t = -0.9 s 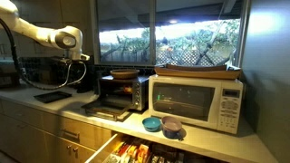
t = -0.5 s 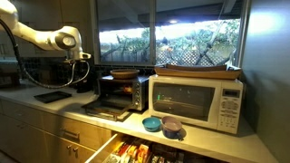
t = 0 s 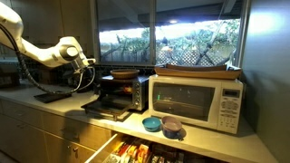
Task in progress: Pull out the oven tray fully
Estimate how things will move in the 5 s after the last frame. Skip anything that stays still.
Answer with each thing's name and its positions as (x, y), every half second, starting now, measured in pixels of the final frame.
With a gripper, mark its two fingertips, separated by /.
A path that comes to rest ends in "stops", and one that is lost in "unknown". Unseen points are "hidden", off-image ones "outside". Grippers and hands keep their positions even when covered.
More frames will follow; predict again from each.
gripper: (99, 90)/(90, 91) (104, 88)/(95, 89) (115, 89)/(107, 88) (116, 88)/(107, 87) (121, 85)/(112, 83) (118, 91)/(109, 88) (120, 89)/(111, 87) (121, 91)/(112, 89) (122, 89)/(113, 89) (121, 90)/(112, 90) (120, 92)/(112, 91)

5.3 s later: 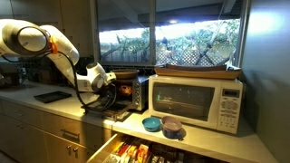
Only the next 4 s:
dark oven tray: (119, 93) (116, 96) (114, 97) (113, 96) stops
red and orange snack packet: (126, 90) (123, 92) (120, 93) stops
gripper: (118, 94)/(110, 92) (113, 98)/(104, 95) (108, 100)/(100, 97) (109, 97)/(101, 95) (107, 102)/(98, 99) (107, 102)/(98, 99) (109, 99)/(100, 98) (109, 97)/(99, 96) (104, 90)/(95, 89)

